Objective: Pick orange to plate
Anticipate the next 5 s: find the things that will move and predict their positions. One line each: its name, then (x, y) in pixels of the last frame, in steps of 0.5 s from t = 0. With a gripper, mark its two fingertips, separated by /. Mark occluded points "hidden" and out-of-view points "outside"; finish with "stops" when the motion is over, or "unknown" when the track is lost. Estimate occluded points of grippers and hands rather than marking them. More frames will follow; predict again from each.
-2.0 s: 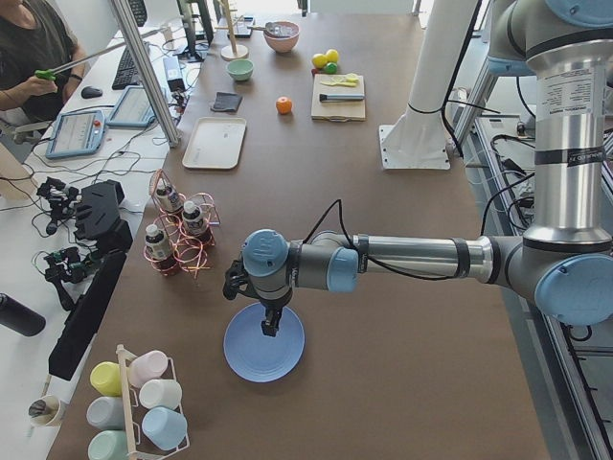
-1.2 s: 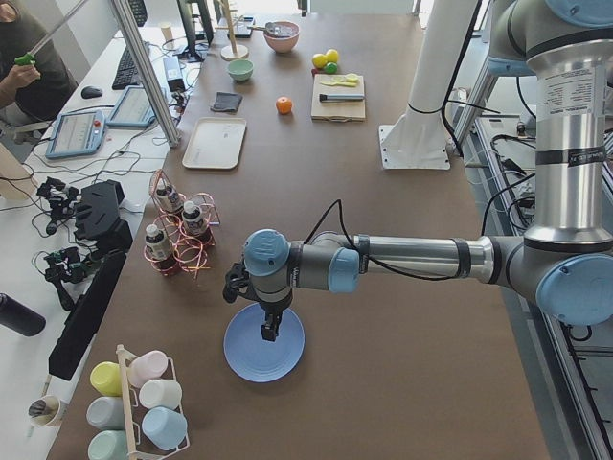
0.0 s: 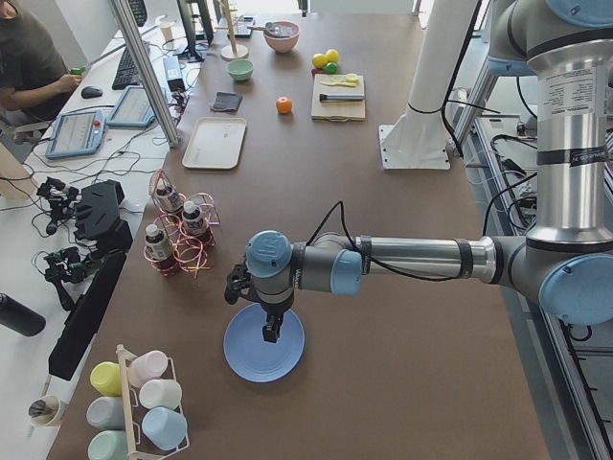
blue plate: (264, 342) (264, 342) (264, 342) (264, 342) (264, 342) (264, 342) (264, 342) (264, 342) (261, 336) (256, 326) (250, 316)
robot's left gripper: (275, 335)/(285, 302) (276, 335)/(285, 302) (276, 336)/(285, 303) (278, 340)/(287, 307) (255, 360)/(266, 326) (247, 386)/(257, 352) (252, 394)/(260, 360) (254, 392)/(261, 359) (258, 389)/(263, 364) (260, 381)/(261, 373) (248, 354)/(248, 353)

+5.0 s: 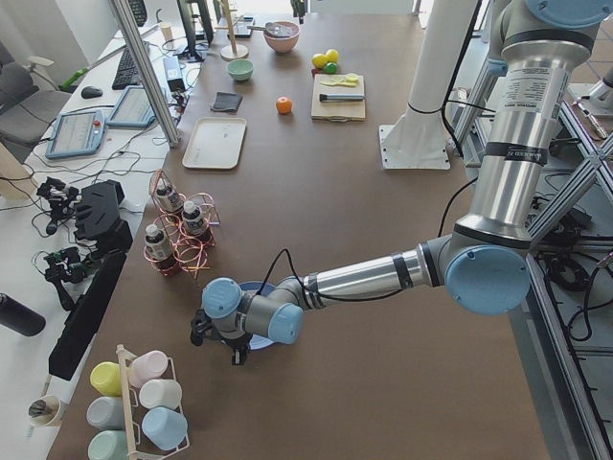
blue plate: (250, 315) (265, 261) (279, 206) (294, 151) (306, 146) (310, 144) (313, 143) stops
robot's left gripper: (246, 349)/(246, 348) (252, 267)/(252, 266) (284, 198)/(284, 197) (308, 170)/(308, 169) (318, 164)/(318, 164) (323, 161)/(322, 160) (325, 160)/(324, 159) (326, 162)/(324, 157) (328, 163)/(322, 149) (311, 164)/(305, 148) (291, 194)/(287, 174)
robot's right gripper: (302, 26)/(296, 19) (299, 30)/(293, 25) (293, 43)/(288, 38) (290, 69)/(286, 61) (295, 91)/(291, 82) (290, 102)/(286, 92) (285, 108)/(282, 98) (286, 111)/(283, 100) (286, 110)/(283, 101) (292, 113)/(290, 106) (316, 139)/(314, 130)

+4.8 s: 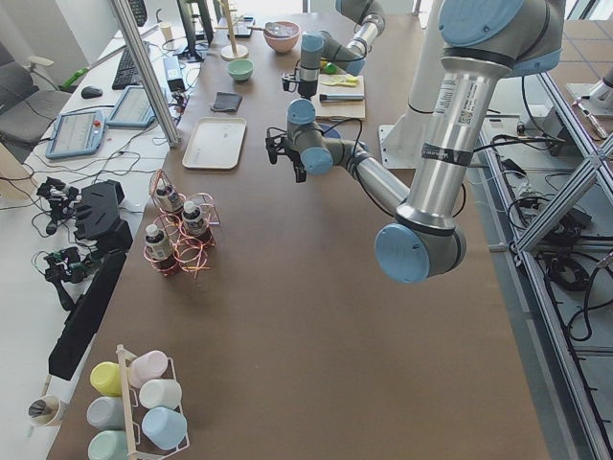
robot's left gripper: (299, 181)/(294, 162) (288, 200)/(284, 179) (288, 202)/(285, 181) (288, 202)/(285, 181) (286, 201)/(283, 180) (271, 225)/(273, 201) (280, 314)/(289, 283) (294, 362)/(303, 326) (285, 353)/(292, 317) stops
robot's right gripper: (304, 127)/(302, 119) (321, 145)/(319, 136) (319, 148)/(317, 138) (318, 147)/(316, 138) (312, 136)/(310, 124) (291, 79)/(289, 69) (292, 33)/(287, 24) (305, 6)/outside (315, 3)/outside stops

